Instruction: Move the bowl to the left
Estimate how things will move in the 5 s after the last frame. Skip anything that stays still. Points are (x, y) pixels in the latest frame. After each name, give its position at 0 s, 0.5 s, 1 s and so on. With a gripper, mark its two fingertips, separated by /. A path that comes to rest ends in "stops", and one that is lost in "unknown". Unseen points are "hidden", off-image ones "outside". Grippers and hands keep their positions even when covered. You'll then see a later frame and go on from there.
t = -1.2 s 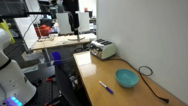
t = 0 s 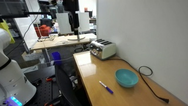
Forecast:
teal bowl: (127, 78) (127, 78) (127, 78) (127, 78) (127, 78) (127, 78) (127, 78) (124, 75) (121, 73) (110, 68) (101, 64)
gripper: (77, 35)/(74, 31) (82, 39)/(78, 35) (93, 53)/(88, 49) (104, 61)/(97, 57) (113, 68)/(105, 65) (119, 72)/(111, 68) (120, 73)/(116, 71) (118, 74)/(118, 73) (114, 69)/(114, 68) (100, 61)/(100, 61) (95, 60)/(95, 60)

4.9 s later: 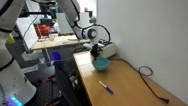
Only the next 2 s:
gripper: (96, 60)/(95, 60) (95, 61)/(95, 61) (97, 58)/(94, 56) (94, 50)/(90, 46) (99, 47)/(96, 42)

